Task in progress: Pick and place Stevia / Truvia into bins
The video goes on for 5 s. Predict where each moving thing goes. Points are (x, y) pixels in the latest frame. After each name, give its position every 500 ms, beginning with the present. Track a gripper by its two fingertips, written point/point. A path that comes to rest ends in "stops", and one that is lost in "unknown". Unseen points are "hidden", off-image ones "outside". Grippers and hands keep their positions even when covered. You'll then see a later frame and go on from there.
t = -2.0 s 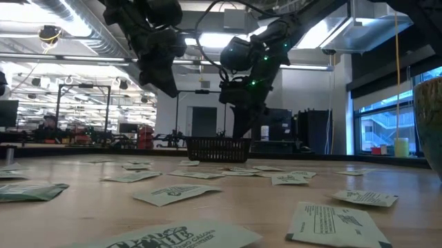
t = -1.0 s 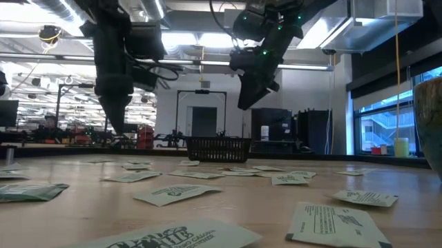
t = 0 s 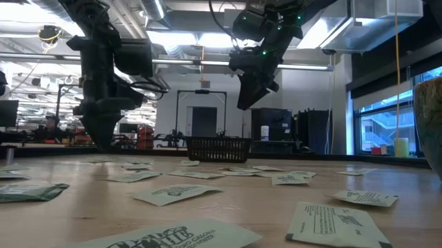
pale green sweetener packet: (97, 161) (97, 161) (102, 161) (108, 158) (152, 128) (193, 116) hidden hidden hidden hidden hidden
robot's left gripper: (103, 150)/(106, 151) (109, 156)/(114, 156) (107, 164)/(110, 164) (120, 157)/(120, 157) (158, 130)/(158, 130) (207, 100)/(207, 100) (213, 132)/(213, 132) (213, 132)/(215, 131) (217, 111)/(219, 109) (218, 97)/(220, 95) (218, 97)/(220, 95)
robot's right gripper: (239, 108)/(243, 110) (239, 108)/(243, 110) (239, 109)/(243, 110) (237, 107)/(241, 109) (257, 113)/(259, 115) (267, 86)/(269, 90) (311, 99)/(312, 103) (347, 131)/(347, 134) (359, 149)/(356, 150) (366, 177)/(363, 176) (370, 181)/(370, 181)

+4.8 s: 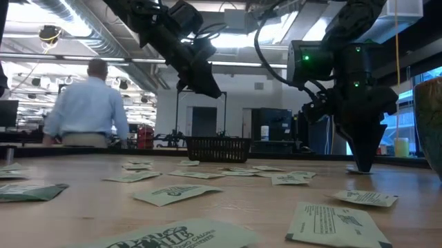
pale green sweetener packet: (360, 170) (359, 169) (296, 114) (256, 104) (232, 125) hidden hidden hidden hidden hidden hidden
pale green sweetener packet: (139, 162) (139, 162) (139, 162) (139, 162) (139, 162) (139, 162) (139, 162) (139, 162) (140, 158) (140, 148) (141, 138)
robot's left gripper: (218, 97)/(220, 95) (217, 97)/(219, 96) (203, 86)/(204, 85) (186, 76)/(187, 74) (181, 79)/(182, 77) (180, 80)/(182, 78) (161, 106)/(164, 103) (136, 136)/(139, 134) (129, 161)/(134, 160) (125, 166)/(128, 166) (127, 154)/(127, 154)
robot's right gripper: (370, 181)/(368, 180) (365, 174)/(364, 174) (300, 115)/(300, 115) (242, 95)/(242, 95) (232, 131)/(232, 131) (231, 134)/(232, 134) (238, 107)/(241, 108) (235, 94)/(239, 96) (236, 94)/(239, 96) (237, 95)/(240, 97) (240, 88)/(243, 91)

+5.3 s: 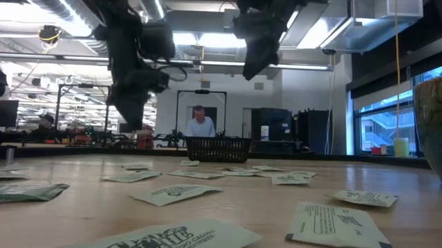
pale green sweetener packet: (141, 132) (185, 97) (201, 119) hidden hidden hidden hidden hidden hidden hidden hidden
pale green sweetener packet: (268, 168) (268, 168) (268, 168) (268, 168) (268, 168) (268, 168) (270, 166) (272, 166) (271, 149) (244, 101) (226, 105)
robot's left gripper: (139, 131)/(139, 131) (186, 92)/(186, 92) (200, 126)/(200, 126) (208, 126)/(209, 125) (204, 128)/(206, 127) (207, 127)/(209, 125) (207, 127)/(209, 125) (207, 127)/(209, 125) (208, 126)/(210, 124) (206, 85)/(207, 83) (202, 77)/(203, 75)
robot's right gripper: (245, 76)/(247, 79) (247, 85)/(248, 89) (256, 96)/(256, 101) (266, 118)/(267, 122) (262, 130)/(263, 133) (265, 169)/(267, 168) (270, 171)/(270, 171) (273, 171)/(273, 171) (269, 150)/(269, 150) (243, 94)/(243, 94) (229, 110)/(229, 110)

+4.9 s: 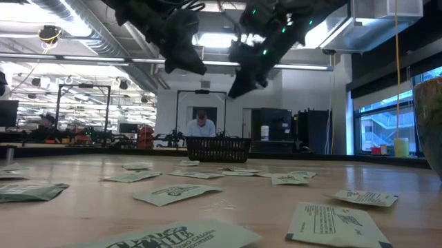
pale green sweetener packet: (227, 99) (225, 131) hidden hidden hidden hidden hidden hidden hidden hidden hidden
pale green sweetener packet: (189, 163) (189, 163) (189, 163) (189, 163) (189, 163) (189, 163) (190, 163) (192, 163) (189, 164) (183, 164) (188, 151)
robot's left gripper: (204, 74)/(204, 72) (201, 79)/(202, 77) (202, 79)/(202, 77) (202, 78)/(202, 76) (188, 119)/(186, 120) (188, 155)/(182, 157) (185, 167)/(180, 169) (182, 170)/(181, 170) (176, 172)/(170, 173) (172, 173)/(169, 174) (175, 144)/(175, 144)
robot's right gripper: (229, 100)/(229, 100) (229, 131)/(229, 131) (228, 134)/(229, 134) (236, 113)/(238, 114) (240, 115)/(243, 116) (261, 109)/(264, 111) (260, 78)/(262, 80) stops

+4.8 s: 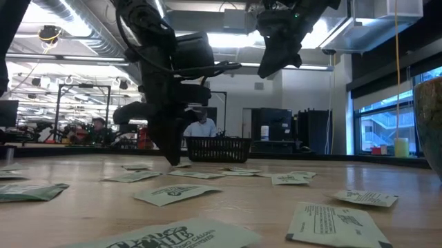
pale green sweetener packet: (181, 165) (198, 130) hidden hidden hidden hidden hidden hidden hidden hidden hidden
pale green sweetener packet: (301, 174) (301, 174) (301, 174) (301, 174) (301, 174) (301, 174) (301, 174) (301, 174) (301, 173) (299, 162) (276, 130)
robot's left gripper: (170, 166)/(170, 166) (196, 114)/(196, 114) (202, 130)/(202, 130) (201, 135)/(201, 134) (210, 122)/(212, 122) (215, 120)/(216, 120) (217, 119)/(218, 119) (217, 119)/(217, 119) (217, 119)/(217, 119) (217, 119)/(217, 119) (202, 121)/(202, 120)
robot's right gripper: (259, 75)/(261, 78) (259, 75)/(261, 77) (257, 74)/(259, 77) (257, 74)/(259, 76) (274, 68)/(274, 72) (288, 108)/(285, 110) (302, 160)/(299, 160) (301, 168)/(295, 167) (304, 176)/(299, 175) (306, 179)/(305, 178) (277, 121)/(277, 121)

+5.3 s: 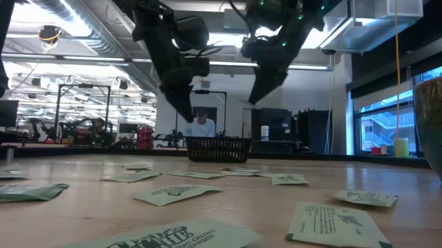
pale green sweetener packet: (249, 103) (234, 127) hidden hidden hidden hidden hidden hidden hidden hidden hidden
pale green sweetener packet: (137, 167) (137, 167) (137, 167) (137, 167) (137, 167) (137, 167) (137, 167) (137, 166) (153, 150) (181, 128) (196, 131)
robot's left gripper: (190, 122)/(191, 122) (163, 129)/(163, 129) (158, 130)/(159, 129) (146, 139)/(145, 139) (137, 157)/(135, 157) (138, 158)/(131, 158) (140, 158)/(133, 159) (133, 170)/(128, 170) (129, 156)/(129, 156) (203, 112)/(203, 112) (207, 123)/(207, 123)
robot's right gripper: (250, 104)/(250, 104) (234, 125)/(235, 125) (230, 127)/(232, 127) (230, 127)/(232, 127) (231, 128)/(234, 128) (232, 128)/(234, 128) (232, 128)/(234, 128) (232, 128)/(234, 128) (238, 114)/(240, 114) (250, 91)/(252, 94) (247, 87)/(249, 90)

